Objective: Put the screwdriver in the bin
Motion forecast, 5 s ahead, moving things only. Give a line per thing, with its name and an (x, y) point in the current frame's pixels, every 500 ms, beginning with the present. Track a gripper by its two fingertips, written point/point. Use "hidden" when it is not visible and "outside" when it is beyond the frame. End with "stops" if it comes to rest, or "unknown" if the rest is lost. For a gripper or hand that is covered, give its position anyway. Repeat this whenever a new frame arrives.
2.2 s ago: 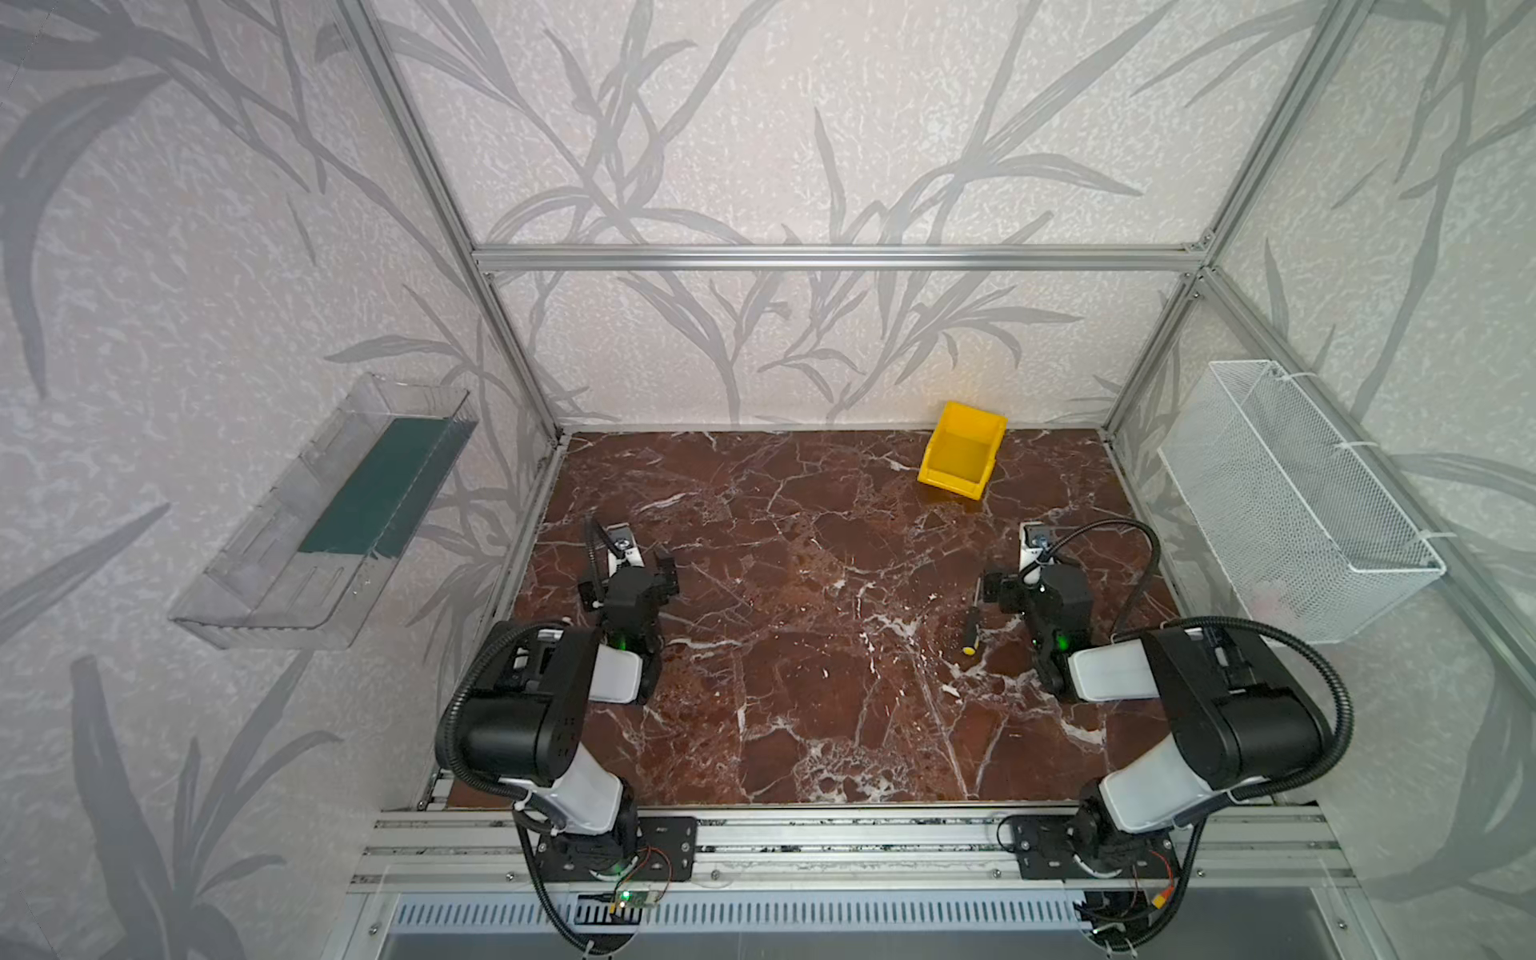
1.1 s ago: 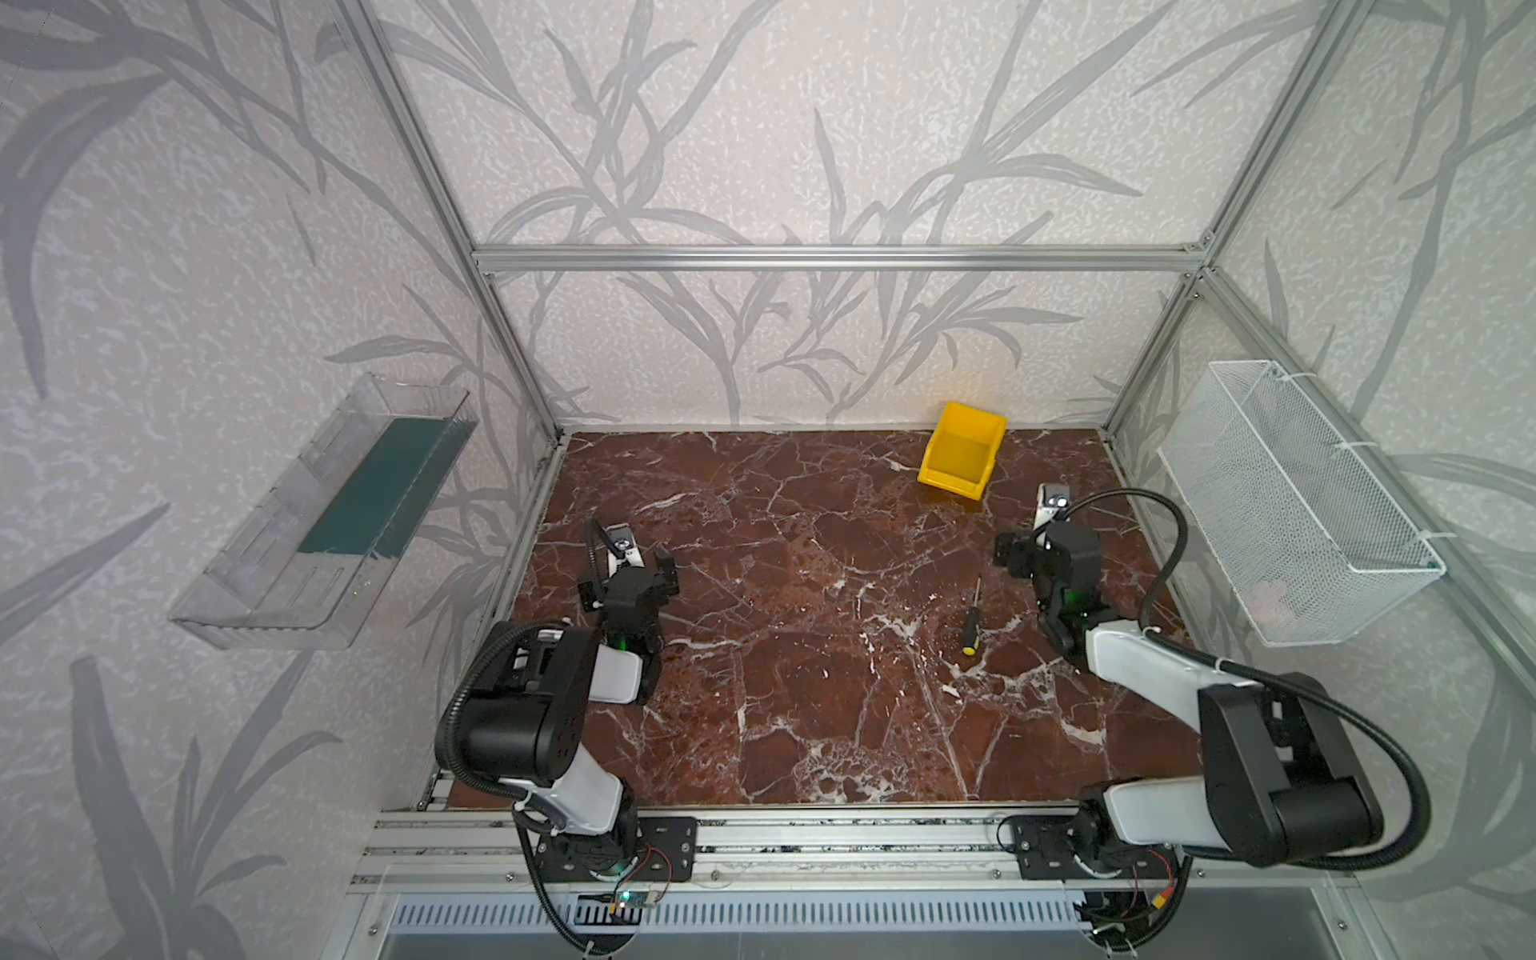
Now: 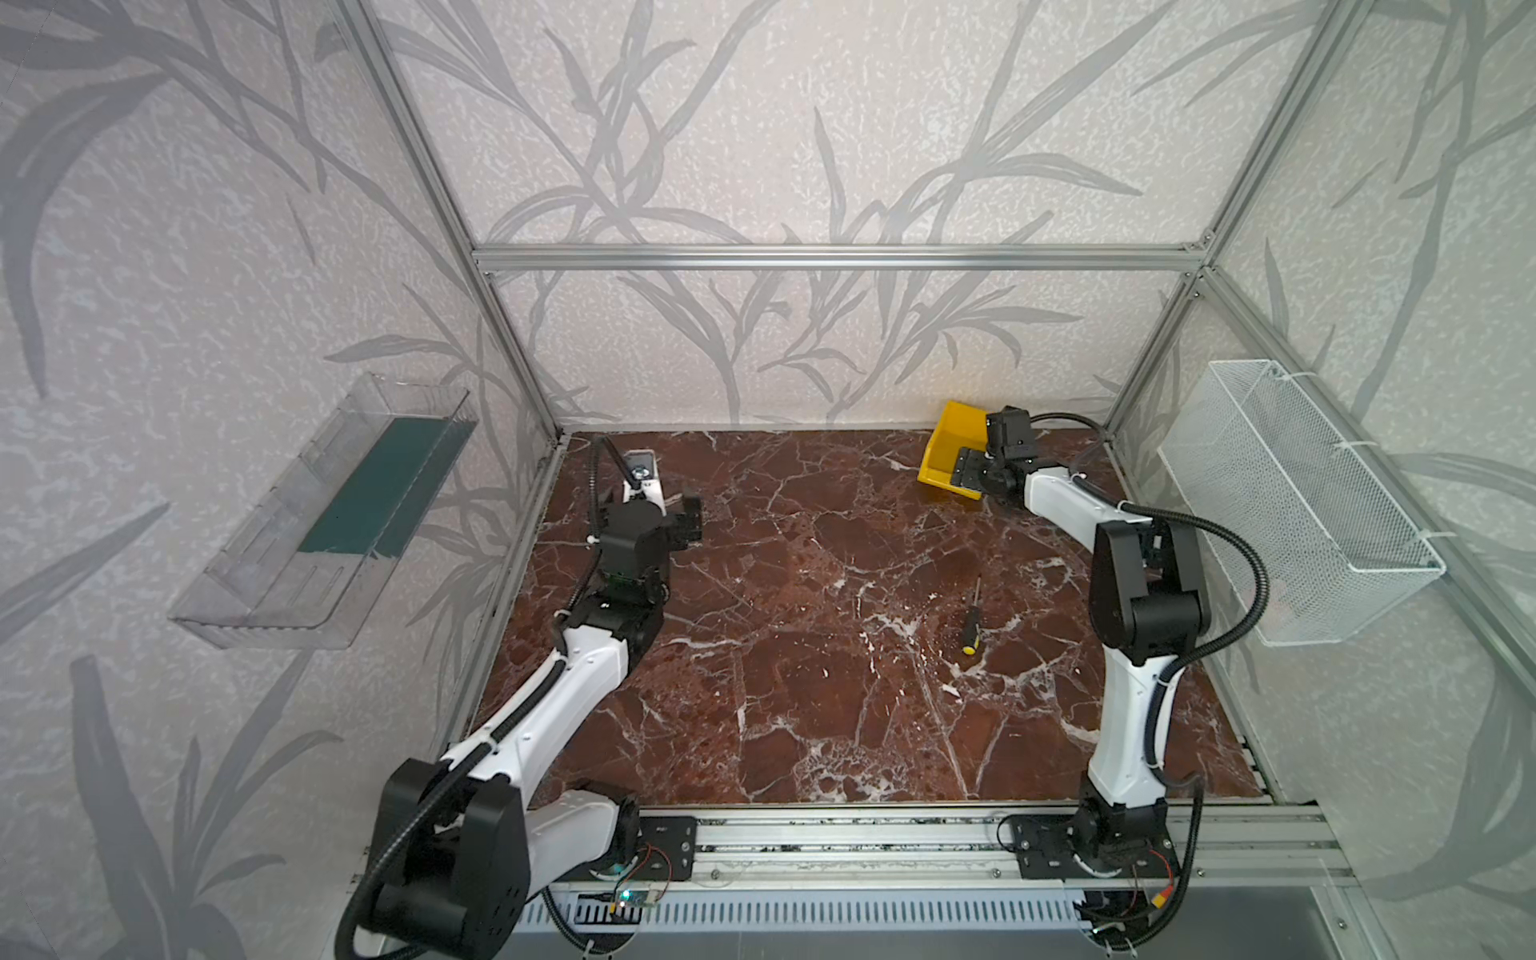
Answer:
yellow plastic bin: (962, 449) (960, 453) (901, 495) (844, 544) (842, 559) stops
robot's left gripper: (618, 490)/(685, 488) (752, 489)/(812, 510) (756, 516)/(817, 526) (720, 558)/(778, 551) (742, 553)/(796, 544) (766, 556)/(814, 547) (798, 565)/(842, 559) (798, 565)/(842, 559) (770, 559)/(821, 552) (738, 582)/(786, 569) (753, 568)/(795, 553)
robot's right gripper: (960, 467)/(1003, 478) (981, 478)/(987, 479) (948, 491)/(954, 491) (885, 563)/(890, 561) (880, 578)/(887, 577) (903, 575)/(949, 571) (962, 629)/(999, 634) (965, 629)/(979, 630) (900, 552)/(910, 546) (847, 559)/(853, 551) (855, 580)/(861, 573)

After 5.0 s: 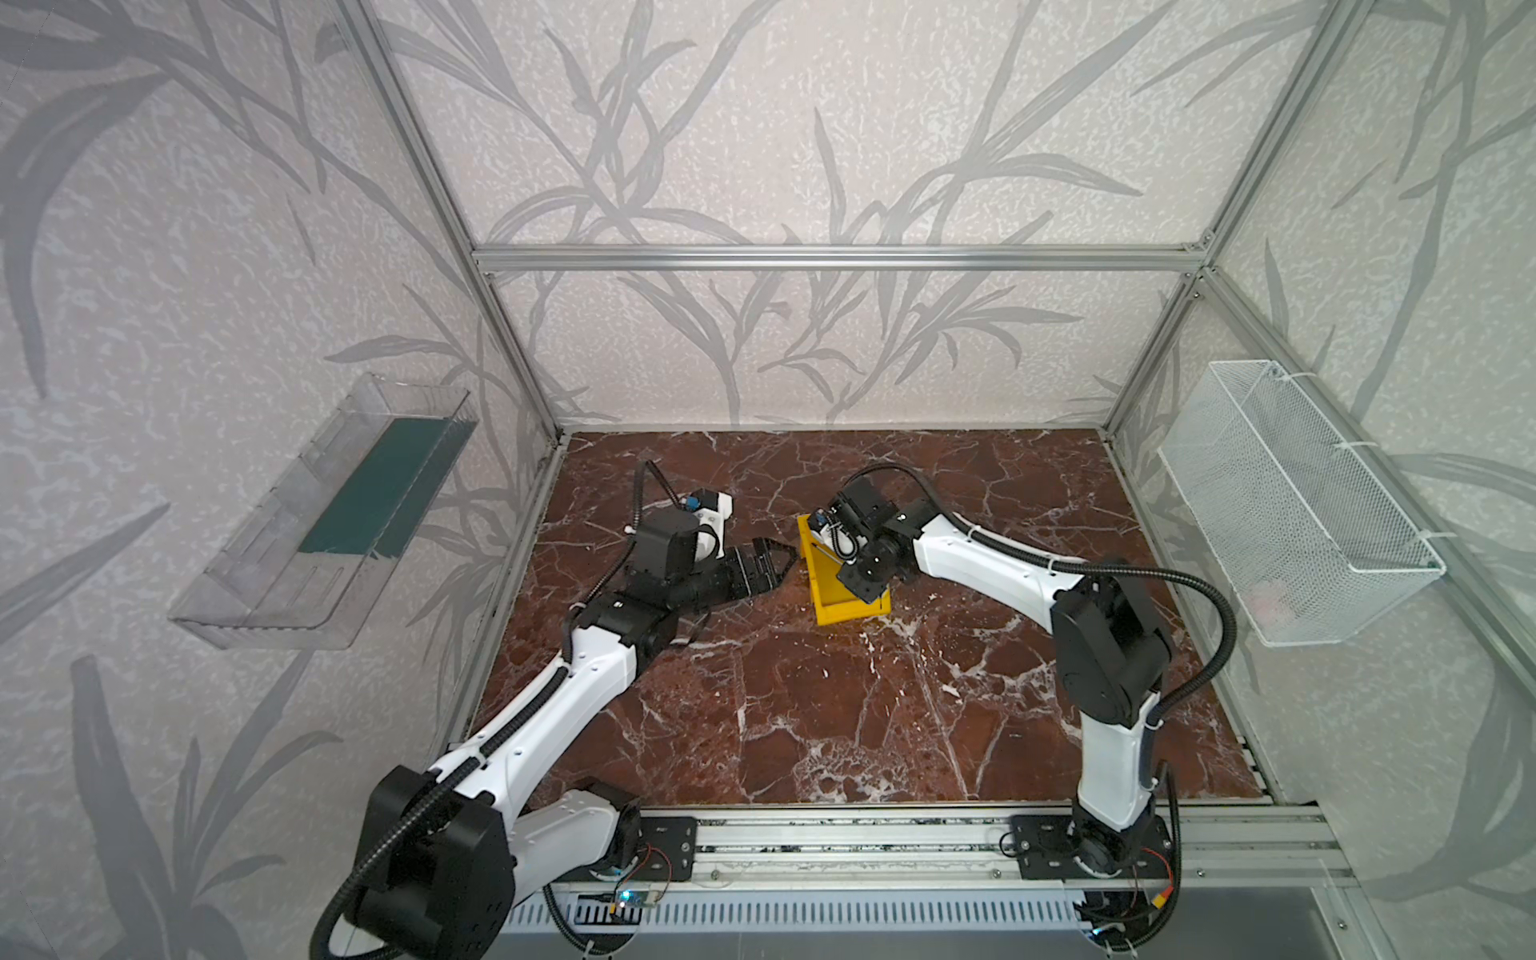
robot's left gripper: (753, 568)/(795, 553) (751, 567)/(793, 552) (747, 565)/(788, 548) (732, 558)/(774, 540) (631, 564)/(689, 540) (561, 589)/(626, 561) (576, 573)/(633, 553) (587, 574)/(646, 559) stops
robot's right gripper: (855, 580)/(861, 573) (843, 575)/(849, 567) (840, 578)/(852, 564) (868, 541)/(899, 522) (1031, 542)/(1093, 561) (1056, 567)/(1117, 594) (1040, 565)/(1103, 585) (1032, 564)/(1096, 579) (1013, 554)/(1076, 560) (996, 557)/(1058, 556) (992, 561)/(1054, 557)

